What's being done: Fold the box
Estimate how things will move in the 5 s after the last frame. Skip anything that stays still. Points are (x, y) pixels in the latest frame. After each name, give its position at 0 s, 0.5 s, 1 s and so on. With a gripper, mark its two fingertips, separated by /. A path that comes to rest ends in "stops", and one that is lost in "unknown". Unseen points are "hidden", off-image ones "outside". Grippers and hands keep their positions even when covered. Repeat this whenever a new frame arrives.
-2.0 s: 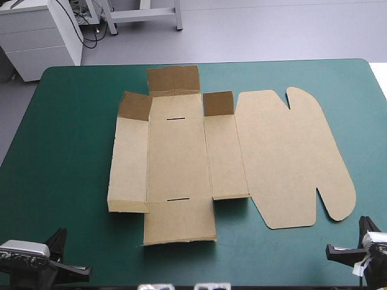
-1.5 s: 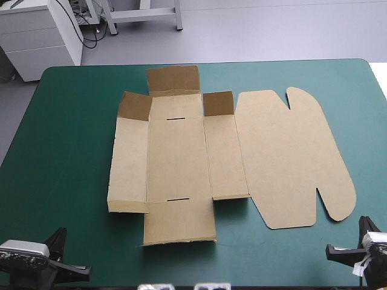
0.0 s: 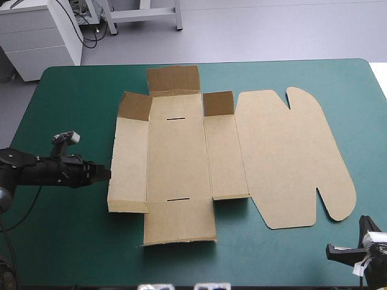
brown cardboard box: (225, 156) (225, 156) (225, 156) (225, 156) (226, 156) (210, 158) (213, 171) (210, 188) (202, 185) (206, 183) (208, 181)
left gripper: (109, 172)/(111, 176) (107, 172)/(105, 176) (117, 172)/(103, 185) (135, 173)/(122, 185) (133, 180)/(129, 183) (116, 166)/(113, 167) (124, 161)/(121, 161) (137, 143)/(134, 140) (148, 120)/(147, 116) (163, 103)/(164, 98) (167, 101)/(167, 96)
right gripper: (327, 249)/(363, 216) (327, 249)/(363, 216) (327, 249)/(363, 216) (327, 249)/(363, 216) (327, 249)/(363, 216) (327, 249)/(363, 216) (323, 248)/(356, 215) (311, 240)/(336, 212) (308, 240)/(331, 211) stops

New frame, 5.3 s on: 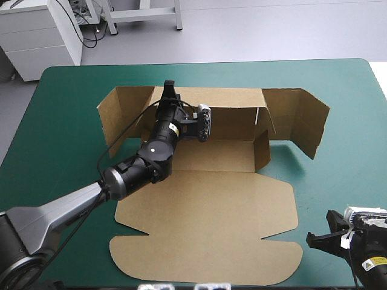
brown cardboard box: (210, 180) (209, 181) (209, 182) (209, 182) (209, 182) (208, 183) (206, 183) (205, 184) stops
left gripper: (169, 100)/(169, 95) (168, 107)/(168, 102) (167, 112)/(167, 108) stops
right gripper: (307, 239)/(330, 211) (308, 222)/(329, 201) (310, 191)/(329, 177) (310, 110)/(326, 103) (292, 77)/(302, 77) (281, 97)/(285, 96) (282, 108)/(284, 105) (277, 124)/(279, 121) (266, 147)/(268, 144) (255, 150)/(259, 149) (244, 148)/(251, 151)

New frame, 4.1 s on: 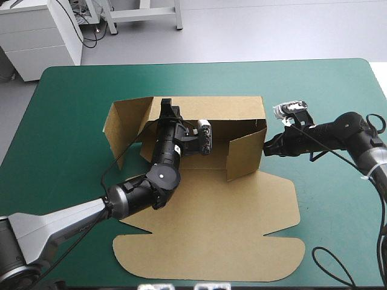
brown cardboard box: (204, 185) (203, 184) (203, 183) (202, 183) (201, 186) (200, 188) (201, 185) (203, 181) (204, 176) (209, 178) (213, 180)
left gripper: (169, 114)/(169, 109) (169, 113)/(169, 108) (168, 113)/(168, 108) (169, 112)/(168, 107) (171, 112)/(171, 107) (174, 111)/(174, 106) (180, 118)/(180, 110) (187, 126)/(187, 114) (193, 135)/(194, 119) (180, 151)/(147, 112) (144, 159)/(100, 112)
right gripper: (264, 152)/(266, 148) (253, 150)/(258, 150) (242, 147)/(249, 151) (236, 145)/(245, 150) (240, 141)/(248, 145) (243, 137)/(251, 139) (244, 131)/(252, 132) (245, 124)/(252, 125) (246, 117)/(252, 117) (249, 121)/(255, 121) (252, 126)/(257, 126)

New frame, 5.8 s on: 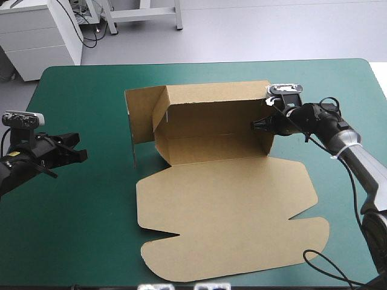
brown cardboard box: (223, 181) (230, 192) (227, 195) (229, 188) (228, 183) (228, 179) (229, 179) (230, 179) (230, 179) (233, 183) (233, 172)
left gripper: (86, 155)/(79, 137) (91, 149)/(89, 132) (93, 146)/(91, 129) (92, 146)/(90, 128) (92, 146)/(90, 128) (92, 147)/(90, 129) (93, 149)/(91, 131) (93, 151)/(92, 133) (94, 153)/(93, 134) (94, 153)/(93, 134) (93, 149)/(92, 132)
right gripper: (261, 126)/(267, 126) (276, 130)/(282, 130) (275, 135)/(281, 134) (268, 126)/(274, 125) (265, 121)/(271, 120) (262, 120)/(272, 119) (261, 125)/(279, 123) (260, 129)/(286, 126) (262, 133)/(280, 131) (268, 134)/(274, 132) (274, 122)/(280, 120)

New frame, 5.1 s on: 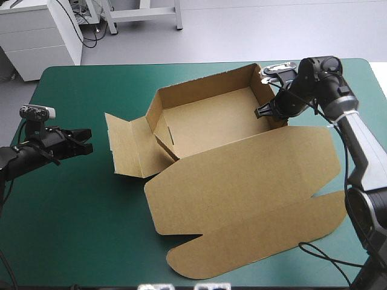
brown cardboard box: (233, 170) (227, 164) (221, 157) (223, 157) (226, 164) (228, 169) (227, 168) (227, 168) (227, 168) (229, 169) (231, 171)
left gripper: (93, 149)/(91, 132) (104, 147)/(103, 134) (115, 145)/(114, 137) (128, 140)/(127, 135) (138, 131)/(137, 127) (140, 126)/(138, 121) (144, 127)/(143, 123) (153, 128)/(152, 123) (163, 129)/(162, 124) (168, 133)/(164, 130) (170, 139)/(162, 139)
right gripper: (275, 120)/(281, 118) (275, 115)/(281, 113) (275, 110)/(281, 108) (272, 111)/(278, 110) (265, 116)/(271, 114) (259, 117)/(265, 115) stops

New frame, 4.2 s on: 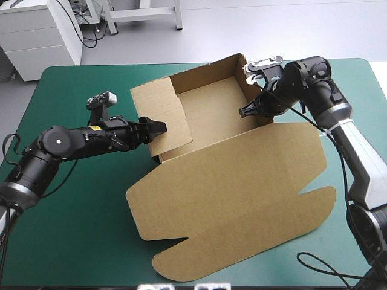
brown cardboard box: (227, 168) (229, 170) (231, 171) (232, 173) (231, 172) (220, 165) (214, 174) (215, 180) (213, 178) stops
left gripper: (166, 129)/(165, 124) (169, 135)/(163, 133) (171, 141)/(161, 142) (171, 146)/(158, 148) (161, 147)/(151, 148) (154, 137)/(146, 137) (158, 136)/(151, 137) (161, 141)/(156, 141) (165, 141)/(151, 141) (166, 132)/(144, 131) (164, 115)/(137, 113)
right gripper: (259, 117)/(265, 115) (257, 117)/(263, 115) (256, 117)/(262, 115) (254, 117)/(260, 115) (254, 117)/(260, 114) (254, 117)/(260, 115) (254, 129)/(260, 128) (254, 136)/(259, 134) (248, 136)/(266, 135) (245, 129)/(272, 128) (247, 116)/(273, 114)

